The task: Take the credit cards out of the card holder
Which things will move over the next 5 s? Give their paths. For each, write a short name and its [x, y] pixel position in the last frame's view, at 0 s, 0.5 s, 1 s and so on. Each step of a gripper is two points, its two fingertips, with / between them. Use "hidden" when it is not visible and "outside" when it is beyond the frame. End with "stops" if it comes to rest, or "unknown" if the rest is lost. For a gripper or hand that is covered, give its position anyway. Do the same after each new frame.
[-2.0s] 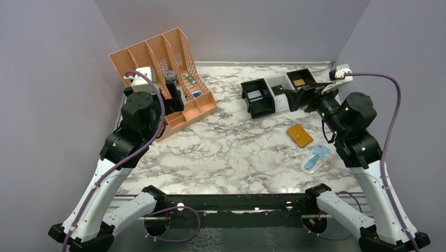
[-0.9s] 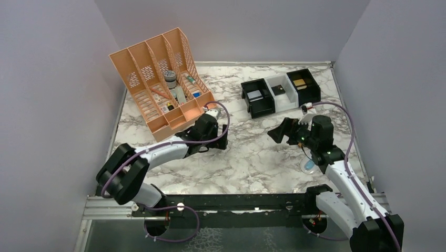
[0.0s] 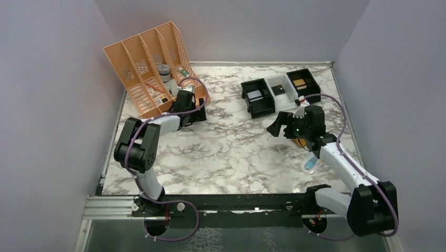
black and white three-bin tray: [281, 93] [281, 93] [281, 93] [281, 93] [273, 100] [265, 107] [257, 114] [249, 121] [243, 126] stops
robot's left gripper: [186, 117]/[203, 115] [180, 119]/[197, 116] [175, 123]/[193, 119] [180, 119]/[197, 115] [177, 126]/[194, 123] [176, 129]/[194, 126] stops
robot's right gripper: [268, 128]/[283, 130] [271, 102]/[284, 104] [269, 98]/[278, 98] [270, 101]/[275, 101] [264, 105]/[267, 104] [255, 118]/[258, 118] [243, 125]/[246, 125] [229, 133]/[234, 133] [227, 136]/[236, 136] [283, 106]/[300, 114] [295, 124]/[307, 129]

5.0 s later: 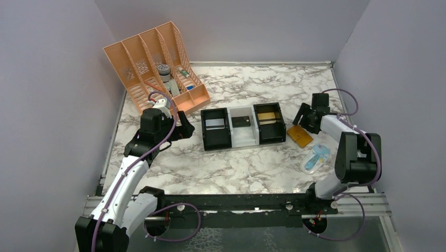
black and white three-bin tray: [243, 126] [243, 126] [243, 126] [243, 126] [243, 126] [239, 125] [238, 124] [237, 124] [236, 123] [234, 123] [230, 123]
mustard yellow card holder: [300, 136] [298, 140] [295, 144] [291, 143] [291, 143] [288, 141] [287, 138] [286, 138] [284, 138] [283, 138] [271, 150]
robot's left gripper: [176, 130]/[194, 127] [176, 130]/[194, 127] [176, 130]/[194, 127] [176, 130]/[194, 127] [176, 130]/[194, 127] [177, 130]/[195, 128] [178, 131]/[196, 128] [179, 131]/[196, 128] [180, 131]/[197, 128] [201, 136]/[217, 139] [222, 142]/[237, 148]
robot's right gripper: [295, 123]/[307, 129] [292, 129]/[305, 136] [294, 137]/[302, 142] [298, 139]/[299, 139] [293, 138]/[299, 141] [296, 137]/[296, 137] [290, 134]/[297, 137] [288, 134]/[291, 135] [290, 136]/[292, 137] [284, 134]/[291, 137] [278, 142]/[284, 144]

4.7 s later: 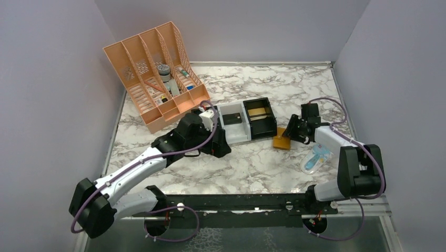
black and white three-bin tray: [234, 123] [228, 123] [225, 123] [225, 123] [227, 123] [232, 122] stops
mustard yellow card holder: [282, 139] [263, 158] [252, 168] [247, 170] stops
robot's left gripper: [215, 143]/[230, 149] [223, 142]/[238, 149] [217, 153]/[232, 159] [213, 149]/[229, 153] [212, 147]/[229, 150] [215, 148]/[232, 150] [220, 154]/[236, 157] [223, 158]/[239, 161] [238, 167]/[251, 172] [238, 169]/[245, 172] [242, 169]/[245, 170]
robot's right gripper: [284, 136]/[290, 138] [269, 153]/[274, 155] [250, 167]/[257, 168] [257, 131]/[274, 133] [266, 124]/[281, 124] [270, 119]/[284, 120] [272, 130]/[283, 130] [270, 127]/[280, 128] [258, 164]/[262, 165] [256, 168]/[260, 169] [250, 172]/[255, 172]

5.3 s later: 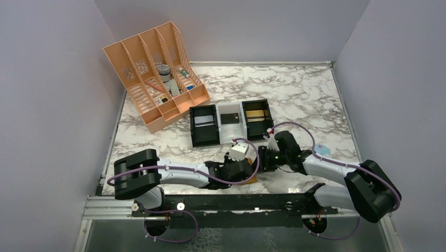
mustard yellow card holder: [245, 171] [243, 172] [243, 172] [243, 172] [241, 172] [239, 172] [235, 172] [232, 173] stops
robot's left gripper: [235, 169]/[242, 171] [228, 169]/[236, 171] [228, 170]/[233, 170] [232, 169]/[232, 169] [241, 164]/[241, 164] [231, 166]/[231, 166] [210, 171]/[210, 171] stops
robot's right gripper: [250, 170]/[255, 170] [250, 169]/[255, 170] [250, 169]/[254, 169] [251, 168]/[257, 168] [257, 159]/[264, 159] [252, 161]/[258, 161] [246, 166]/[251, 166] [241, 174]/[246, 174] [240, 173]/[245, 173] stops

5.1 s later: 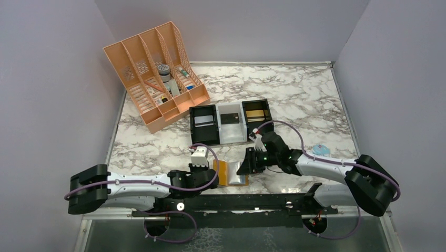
mustard yellow card holder: [230, 173] [229, 173] [232, 173] [235, 173] [239, 174] [242, 175] [247, 174] [249, 174] [242, 176] stops
robot's left gripper: [210, 173]/[210, 173] [211, 173]/[211, 173] [211, 174]/[211, 174] [211, 173]/[216, 173] [209, 170]/[223, 171] [225, 173]/[228, 173] [236, 172]/[237, 172] [239, 171]/[240, 171] [222, 175]/[224, 175] stops
robot's right gripper: [237, 173]/[240, 173] [228, 173]/[232, 172] [226, 173]/[230, 172] [233, 170]/[238, 169] [235, 170]/[241, 169] [237, 168]/[243, 167] [244, 166]/[252, 165] [253, 159]/[262, 160] [246, 171]/[254, 171] stops

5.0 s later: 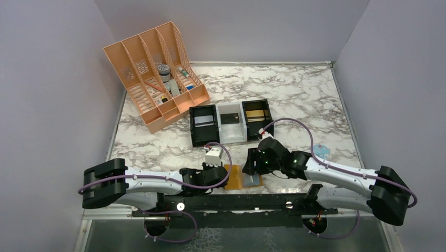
robot's right gripper: [244, 170]/[254, 169] [244, 169]/[255, 168] [239, 173]/[248, 171] [227, 175]/[234, 173] [227, 174]/[235, 175] [241, 164]/[251, 164] [246, 169]/[256, 170] [246, 171]/[254, 171] stops

